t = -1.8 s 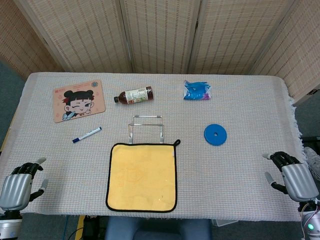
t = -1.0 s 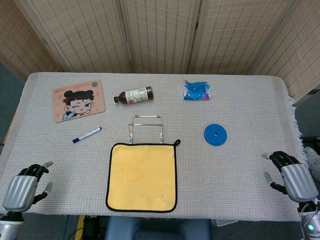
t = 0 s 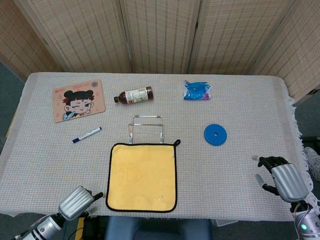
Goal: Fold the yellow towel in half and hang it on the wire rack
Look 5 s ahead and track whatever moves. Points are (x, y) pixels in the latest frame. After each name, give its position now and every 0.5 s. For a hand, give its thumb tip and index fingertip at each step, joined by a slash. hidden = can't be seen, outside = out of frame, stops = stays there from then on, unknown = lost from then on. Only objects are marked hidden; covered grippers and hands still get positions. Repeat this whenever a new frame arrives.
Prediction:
yellow and dark grey towel: (142, 178) (142, 178) (142, 178) (142, 178) (142, 178) (142, 178) (142, 178) (142, 178) (142, 177) (142, 174) (142, 169)
left robot hand: (96, 209)/(105, 196) (103, 209)/(111, 197) (110, 209)/(118, 200) (110, 208)/(116, 200) (110, 207)/(115, 200) (110, 207)/(114, 200) (110, 207)/(114, 200) (108, 207)/(112, 200) (106, 206)/(110, 199) (105, 201)/(109, 193) (107, 189)/(109, 180)
right robot hand: (257, 175)/(253, 157) (256, 175)/(251, 157) (258, 175)/(253, 157) (249, 178)/(243, 161) (234, 185)/(226, 169) (197, 205)/(187, 195) (183, 209)/(175, 203) (176, 209)/(168, 204) (173, 207)/(166, 202) (171, 200)/(165, 194) (171, 186)/(167, 179)

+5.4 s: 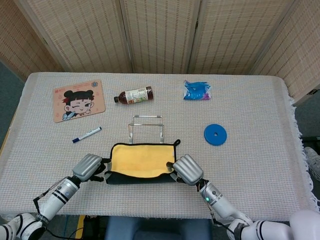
left robot hand: (109, 174)/(110, 166) (111, 166)/(111, 158) (111, 159)/(111, 152) (110, 155)/(111, 148) (108, 152)/(110, 137) (103, 153)/(106, 132) (96, 156)/(98, 133) (92, 158)/(93, 134) (90, 160)/(92, 136) stops
right robot hand: (171, 175)/(170, 168) (174, 167)/(172, 160) (174, 161)/(173, 154) (173, 158)/(172, 151) (173, 155)/(171, 148) (173, 152)/(169, 142) (173, 149)/(166, 134) (176, 155)/(168, 146) (174, 159)/(170, 154) (170, 160)/(164, 155) (169, 160)/(164, 156)

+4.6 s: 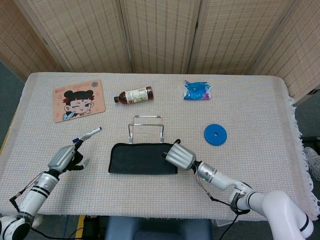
yellow and dark grey towel: (143, 159) (143, 159) (143, 159) (143, 159) (141, 158) (142, 154) (151, 136) (146, 127) (145, 124) (143, 123) (142, 131)
left robot hand: (89, 160)/(90, 136) (89, 160)/(91, 136) (89, 160)/(91, 136) (88, 160)/(90, 136) (87, 158)/(88, 135) (86, 160)/(88, 136) (87, 163)/(90, 138) (84, 164)/(86, 140) (82, 164)/(84, 140) stops
right robot hand: (169, 160)/(163, 155) (169, 160)/(164, 156) (167, 160)/(163, 157) (166, 161)/(161, 157) (162, 159)/(156, 154) (154, 149)/(147, 144) (152, 129)/(146, 123) (147, 115)/(142, 107) (150, 105)/(144, 98) (150, 102)/(145, 95) (152, 107)/(140, 91)

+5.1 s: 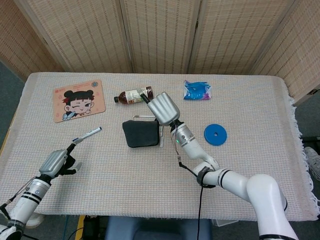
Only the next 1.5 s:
left robot hand: (81, 163)/(82, 139) (74, 156)/(75, 133) (57, 162)/(56, 139) (47, 166)/(45, 142)
right robot hand: (153, 109)/(138, 91) (195, 124)/(183, 103) (245, 146)/(238, 126) (274, 159)/(270, 140)

